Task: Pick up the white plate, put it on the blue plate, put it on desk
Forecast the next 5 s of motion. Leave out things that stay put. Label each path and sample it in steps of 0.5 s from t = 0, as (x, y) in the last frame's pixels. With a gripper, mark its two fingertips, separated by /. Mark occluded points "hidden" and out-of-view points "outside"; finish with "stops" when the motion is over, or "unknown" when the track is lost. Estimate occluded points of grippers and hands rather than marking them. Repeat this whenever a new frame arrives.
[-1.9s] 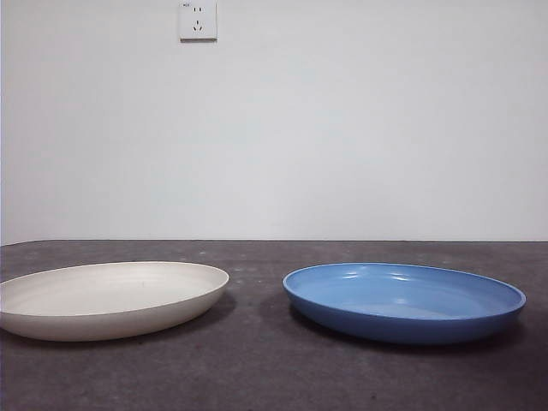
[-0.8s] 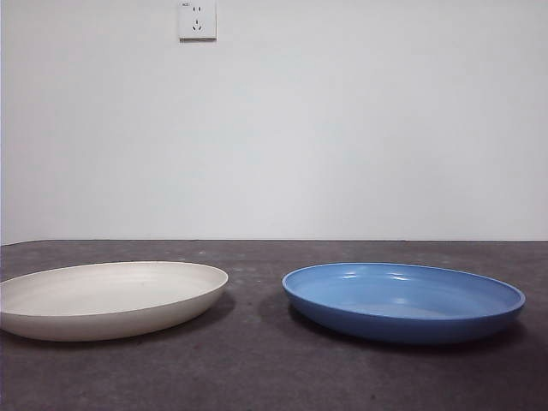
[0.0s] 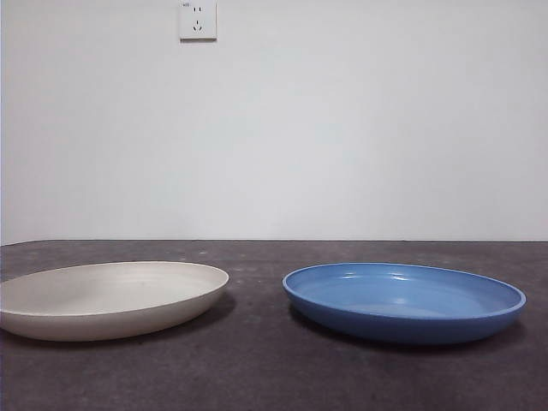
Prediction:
left gripper: outside outside outside outside (29, 0)/(55, 9) (67, 9)/(34, 38) (74, 56)/(0, 98) (65, 150)/(0, 192) (73, 212)/(1, 254) (84, 237)/(4, 278) (81, 245)/(13, 282)

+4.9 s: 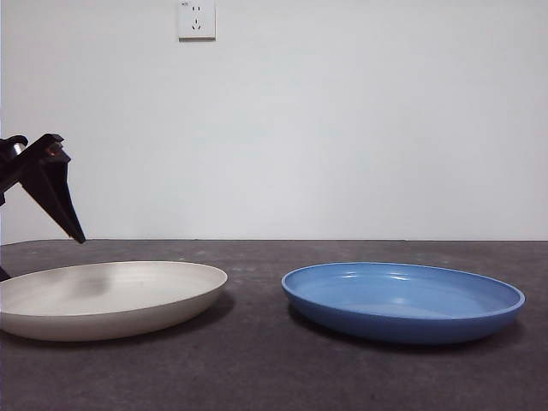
white plate: (111, 301) (112, 300) (123, 276) (152, 243) (255, 192) (344, 213) (400, 245) (400, 264) (404, 272) (401, 279) (384, 280)
blue plate: (403, 303) (403, 303) (403, 303) (403, 303) (403, 303) (403, 303) (403, 303) (403, 303) (404, 303) (399, 299) (387, 300)
left gripper: (82, 241)/(12, 281) (74, 259)/(15, 284) (60, 255)/(19, 268) (70, 237)/(45, 243) (165, 184)/(145, 192) (248, 203)/(229, 207) (301, 233)/(285, 237) (302, 247)/(284, 249) (306, 255)/(287, 255) (326, 259)/(287, 264) (347, 227)/(284, 249)

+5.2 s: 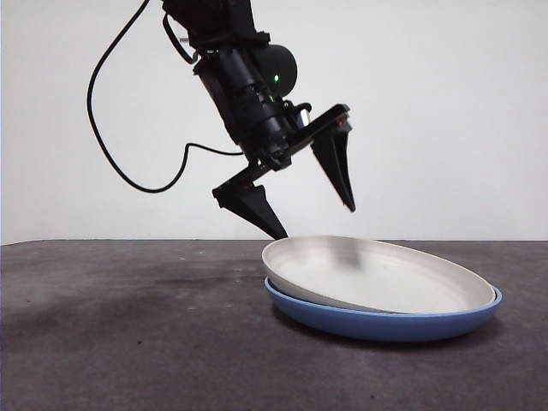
left gripper: (353, 210)/(285, 239) (340, 131)/(266, 179) outside outside outside outside outside outside outside outside outside
right gripper: outside outside outside outside (474, 71)/(546, 107) (441, 182)/(524, 220) (413, 233)/(491, 276) (413, 257)/(481, 289) (428, 273)/(477, 289) (451, 291)/(480, 291) (457, 283)/(481, 277)

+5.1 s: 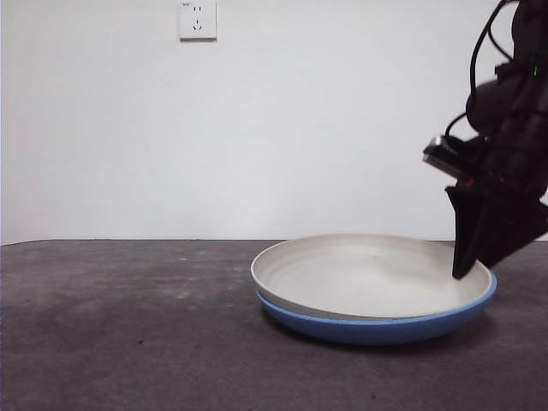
white plate: (371, 283) (289, 265) (250, 276) (247, 293) stops
blue plate: (376, 299) (295, 280) (254, 290) (251, 306) stops
right gripper: (457, 277)/(481, 271) (387, 261)/(411, 254) (352, 277)/(375, 272) (349, 296)/(369, 293) (329, 283)/(383, 313) (333, 185)/(414, 223) outside outside outside outside outside

